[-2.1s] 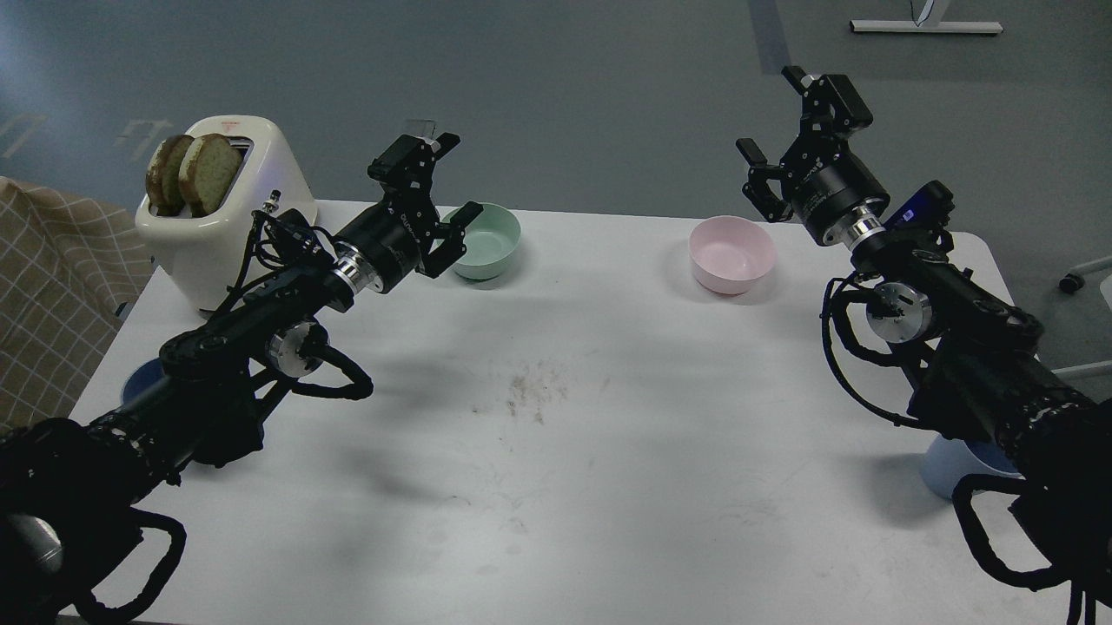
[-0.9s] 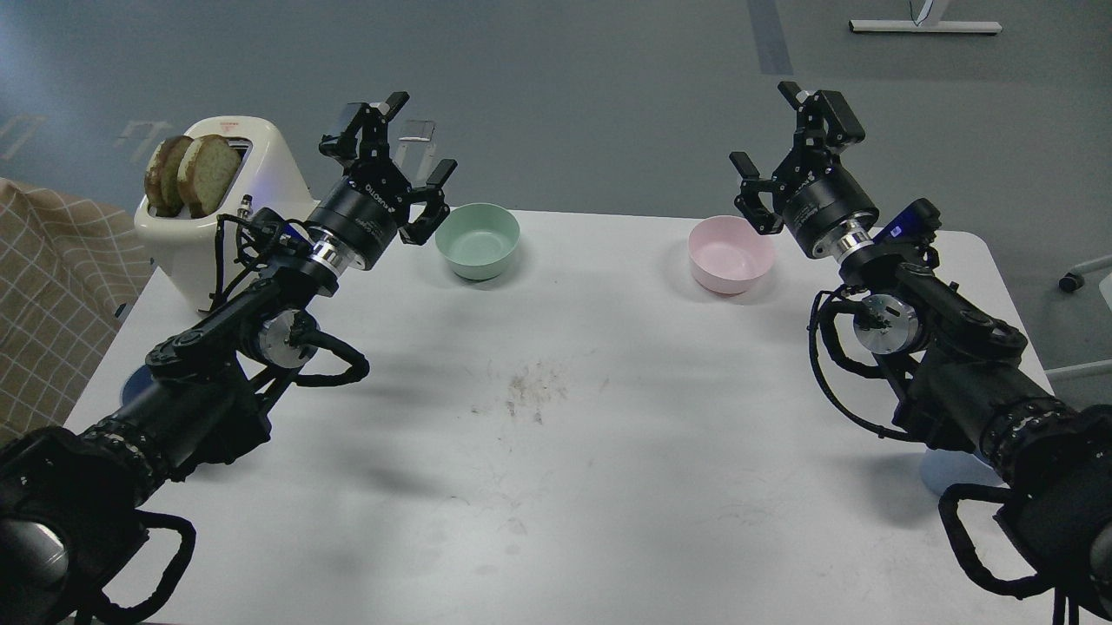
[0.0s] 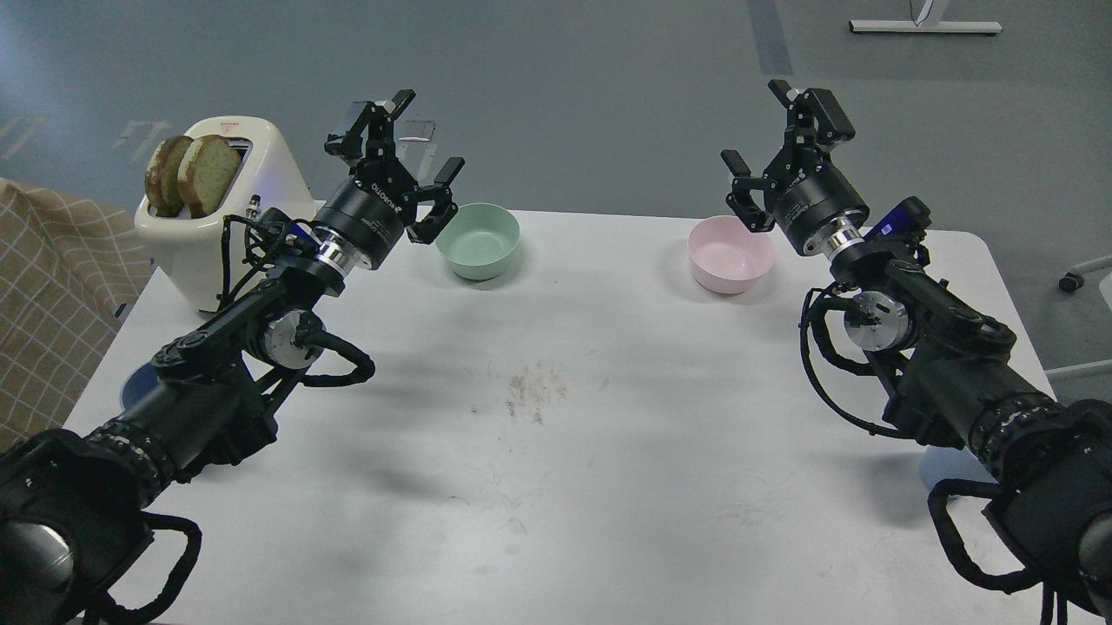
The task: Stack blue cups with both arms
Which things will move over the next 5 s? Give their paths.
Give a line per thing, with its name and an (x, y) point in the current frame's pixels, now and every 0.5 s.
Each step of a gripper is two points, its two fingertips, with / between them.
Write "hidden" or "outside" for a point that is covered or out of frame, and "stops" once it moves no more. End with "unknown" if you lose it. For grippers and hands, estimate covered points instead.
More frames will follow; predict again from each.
robot's left gripper: (409, 96)/(456, 157) (409, 100)/(456, 160) (409, 100)/(457, 161) (411, 101)/(459, 161) (412, 105)/(459, 165) (412, 105)/(459, 165) (416, 106)/(463, 167) (410, 107)/(457, 168) (295, 60)/(311, 125) (111, 239)/(44, 234) (114, 361)/(46, 352)

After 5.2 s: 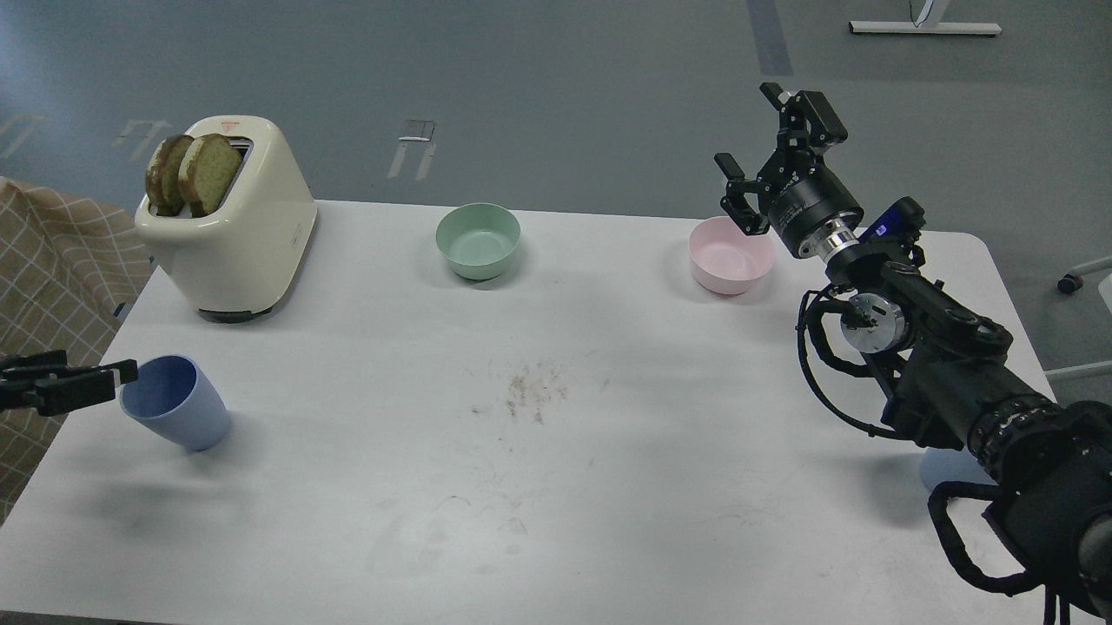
blue cup: (175, 403) (181, 397) (192, 384) (205, 362) (362, 285) (543, 340) (586, 386) (578, 400) (569, 406) stops
robot's left gripper: (130, 370)/(64, 361) (160, 382)/(101, 377) (154, 381)/(154, 381) (172, 339)/(172, 339) (354, 221)/(354, 221) (550, 323)/(550, 323) (593, 354)/(593, 354) (576, 377)/(573, 367) (572, 387)/(552, 323) (557, 137)/(509, 112) outside/(447, 17)
robot's right gripper: (767, 86)/(722, 150) (769, 85)/(724, 150) (769, 86)/(724, 151) (770, 84)/(725, 148) outside/(725, 30) outside outside outside outside outside outside/(971, 17)

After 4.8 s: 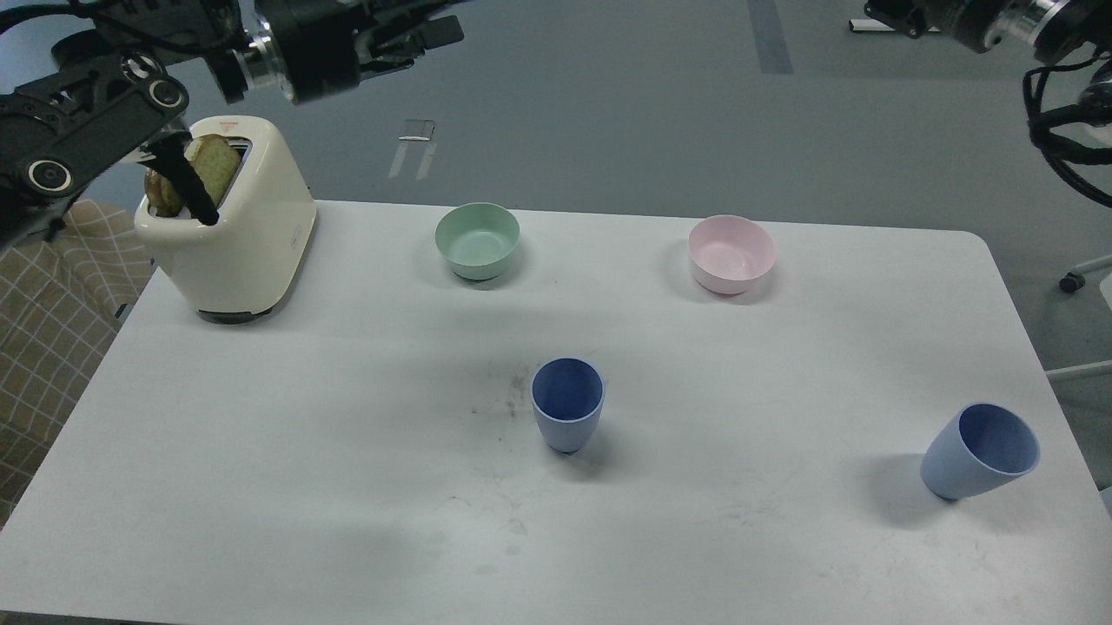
blue cup: (978, 450) (978, 450) (978, 450) (978, 450) (977, 450) (975, 450) (965, 423) (908, 260) (690, 247) (609, 324) (572, 353)
robot's left gripper: outside/(453, 17) outside/(476, 42) outside/(510, 56) outside/(514, 71) (510, 15)/(511, 86) stops
robot's right gripper: outside (1070, 91)/(1099, 141) outside (1064, 417)/outside (1008, 439)/(1070, 433) (998, 443)/(998, 443) (1001, 430)/(1001, 430) (954, 265)/(954, 265) (720, 210)/(720, 210) (623, 292)/(623, 292) (582, 320)/(582, 320)

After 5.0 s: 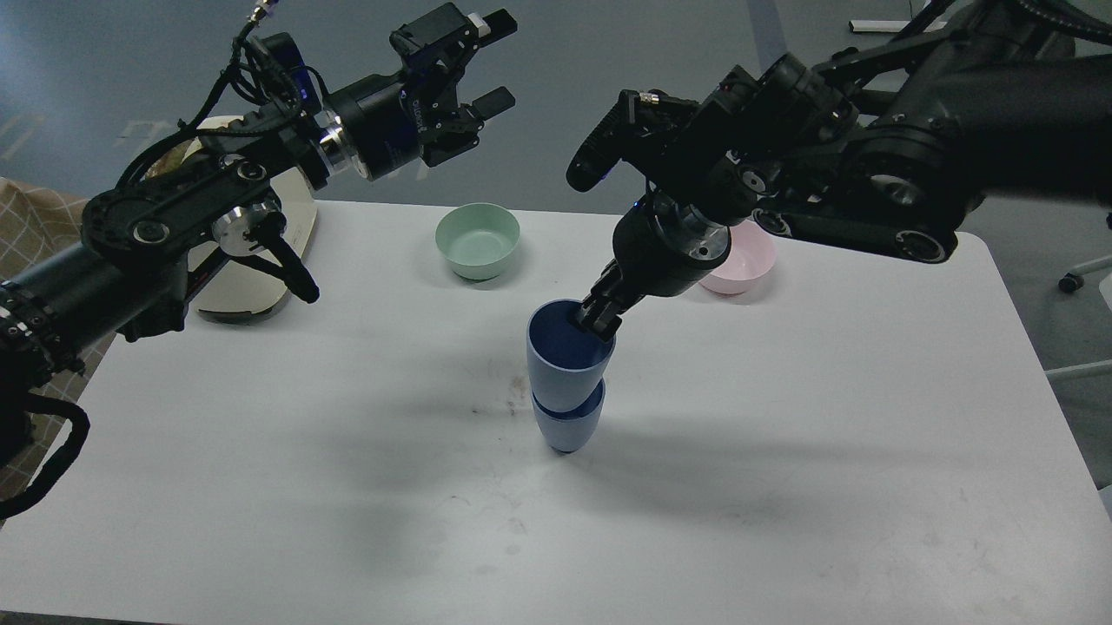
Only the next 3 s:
blue cup: (568, 356) (561, 365) (573, 365) (577, 371) (572, 389) stops
robot's left gripper: (509, 22)/(509, 93) (499, 9)/(502, 81) (499, 8)/(502, 80) (498, 11)/(501, 83) (497, 11)/(500, 83) (487, 15)/(490, 86) outside/(453, 74)
robot's right gripper: (582, 323)/(582, 323) (574, 333)/(574, 333) (588, 333)/(588, 333) (590, 343)/(593, 340) (578, 358)/(606, 320) (575, 201)/(632, 167) outside

